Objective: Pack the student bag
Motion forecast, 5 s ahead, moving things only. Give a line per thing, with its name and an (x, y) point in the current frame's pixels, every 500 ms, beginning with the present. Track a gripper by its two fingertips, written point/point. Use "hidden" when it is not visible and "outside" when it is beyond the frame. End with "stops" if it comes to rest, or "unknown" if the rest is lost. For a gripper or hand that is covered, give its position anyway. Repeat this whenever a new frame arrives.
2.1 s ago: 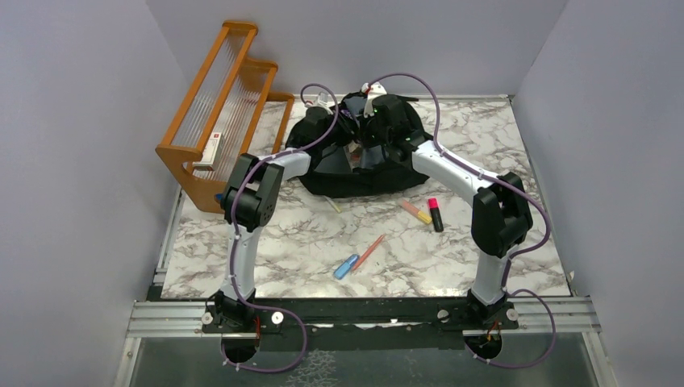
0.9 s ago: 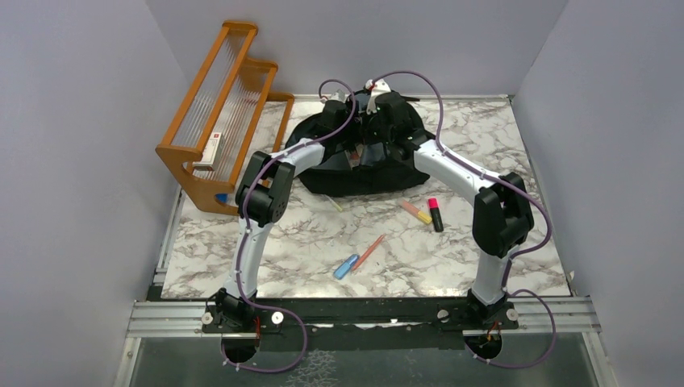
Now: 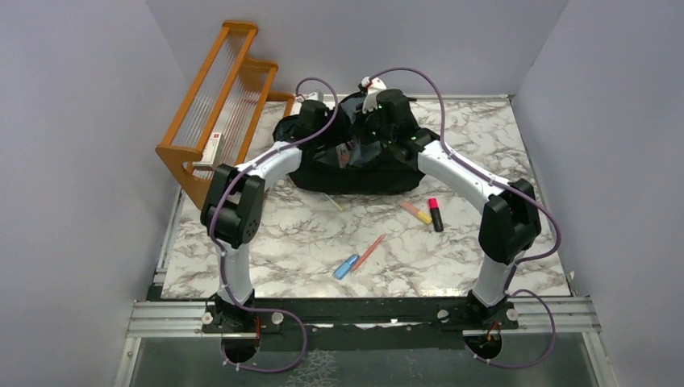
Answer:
black backpack: (352, 148) (371, 146) (376, 149) stops
purple-covered book: (347, 152) (373, 138) (375, 144) (372, 150) (371, 152) (370, 153) (370, 153) (369, 153) (366, 153) (364, 153) hidden
robot's left gripper: (332, 141)/(355, 132) (320, 117)/(342, 110) (301, 131)/(325, 125) (304, 155)/(325, 151) (316, 161)/(324, 159) (325, 161)/(326, 160) (327, 160)/(327, 160) (329, 159)/(329, 159) (329, 159)/(329, 159) (326, 157)/(326, 157) (324, 157)/(324, 157)
robot's right gripper: (354, 128)/(354, 128) (392, 113)/(392, 113) (392, 121)/(392, 121) (380, 152)/(387, 150) (387, 130)/(403, 128) (400, 121)/(415, 123) (391, 121)/(403, 122) (393, 126)/(395, 126) (391, 117)/(391, 117) (354, 136)/(356, 135) (339, 150)/(346, 145)

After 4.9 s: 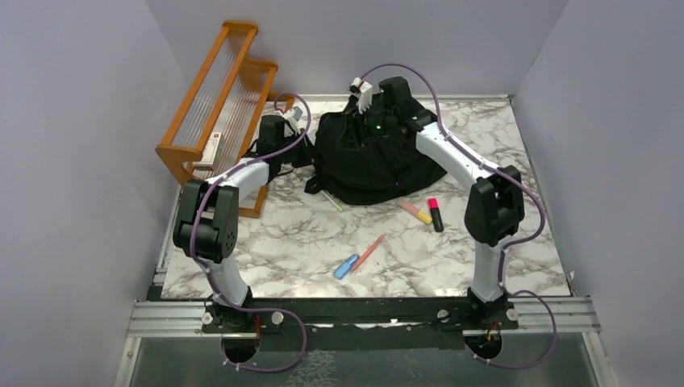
robot's left gripper: (324, 157)/(324, 157) (324, 159)/(324, 159) (332, 163)/(332, 163) (325, 163)/(328, 163) (309, 144)/(325, 143) (374, 145)/(392, 152) (391, 168)/(407, 174) (396, 174)/(409, 180) (400, 181)/(404, 183) (404, 179)/(406, 180) (405, 175)/(411, 177)
robot's right gripper: (336, 146)/(343, 141) (376, 159)/(393, 158) (398, 171)/(415, 174) (396, 171)/(406, 173) (400, 167)/(411, 171) (429, 165)/(442, 174) (416, 178)/(428, 189) (414, 180)/(422, 188) stops

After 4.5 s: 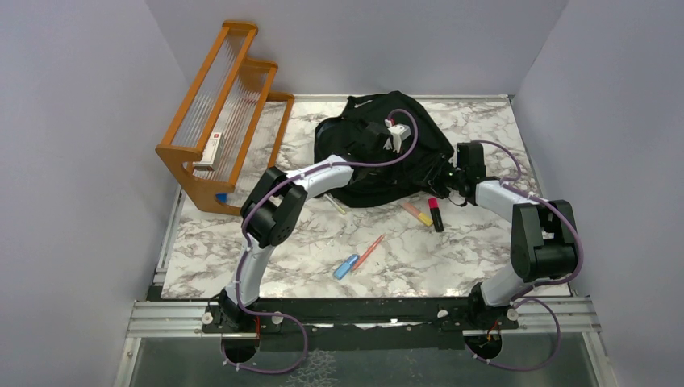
robot's left gripper: (404, 179)/(406, 180) (406, 175)/(411, 177) (408, 174)/(408, 174) (403, 173)/(403, 173) (399, 177)/(399, 177) (400, 178)/(400, 178) (393, 178)/(393, 178) (376, 172)/(376, 172) (375, 165)/(393, 169) (380, 173)/(403, 170) (387, 178)/(403, 175)

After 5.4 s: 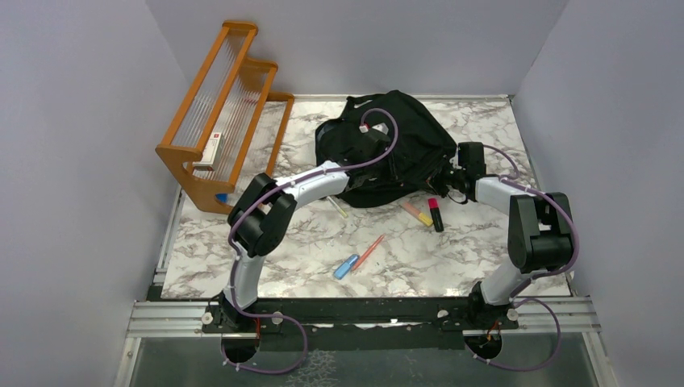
robot's left gripper: (396, 180)/(402, 178) (401, 174)/(401, 174) (411, 177)/(411, 177) (405, 182)/(405, 182) (397, 187)/(397, 187) (369, 172)/(369, 172) (346, 161)/(346, 161) (343, 153)/(343, 153) (354, 149)/(354, 149) stops
robot's right gripper: (415, 183)/(415, 183) (415, 183)/(415, 183) (415, 183)/(415, 183) (416, 181)/(416, 181) (417, 181)/(417, 181) (421, 180)/(421, 180) (422, 179)/(422, 179) (422, 176)/(424, 179) (410, 156)/(423, 156) (370, 170)/(380, 155) (357, 179)/(364, 165)

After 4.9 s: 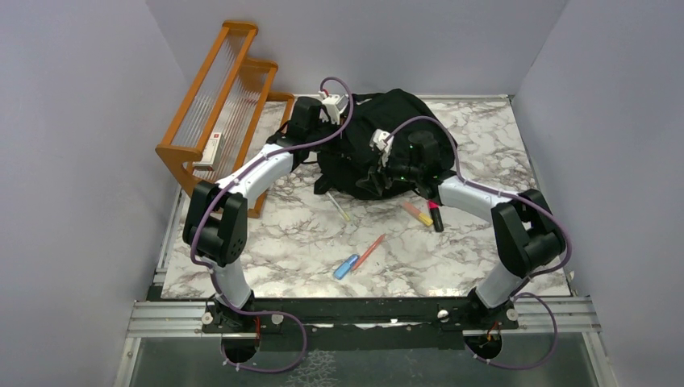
black backpack: (384, 144) (384, 144) (386, 144) (387, 144) (388, 146) (390, 153) (390, 158) (388, 159) (386, 158) (375, 151) (366, 144)
robot's left gripper: (356, 150)/(356, 150) (359, 152)/(359, 152) (367, 160)/(367, 160) (345, 145)/(345, 145) (333, 128)/(333, 128) (335, 112)/(335, 112) (322, 114)/(322, 114) (318, 127)/(338, 129) (328, 143)/(343, 145) (331, 164)/(331, 164) (340, 170)/(342, 170)
robot's right gripper: (357, 182)/(364, 165) (360, 168)/(360, 168) (359, 167)/(359, 167) (363, 171)/(363, 171) (372, 179)/(372, 179) (381, 183)/(381, 183) (390, 193)/(396, 187) (411, 176)/(432, 180) (418, 187)/(436, 195) (414, 169)/(419, 171) (398, 132)/(414, 133)

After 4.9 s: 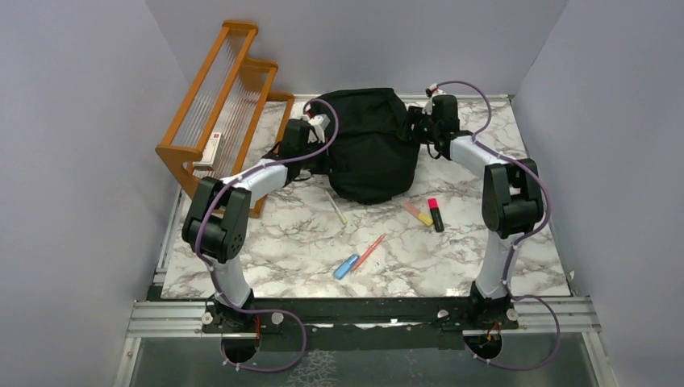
white pen with yellow tip: (336, 207) (336, 207) (336, 207) hidden (299, 215) (287, 217) stops
robot's left gripper: (340, 167)/(340, 167) (324, 161)/(339, 161) (355, 173)/(360, 174) (349, 213)/(351, 214) (364, 166)/(365, 166) (358, 186)/(358, 186) (353, 200)/(353, 200) (350, 197)/(353, 198) (350, 179)/(363, 180) (346, 189)/(361, 191) (351, 197)/(357, 198)
robot's right gripper: (397, 133)/(412, 135) (408, 140)/(421, 141) (392, 191)/(398, 192) (394, 212)/(400, 214) (393, 174)/(399, 174) (386, 184)/(391, 185) (385, 199)/(389, 200) stops

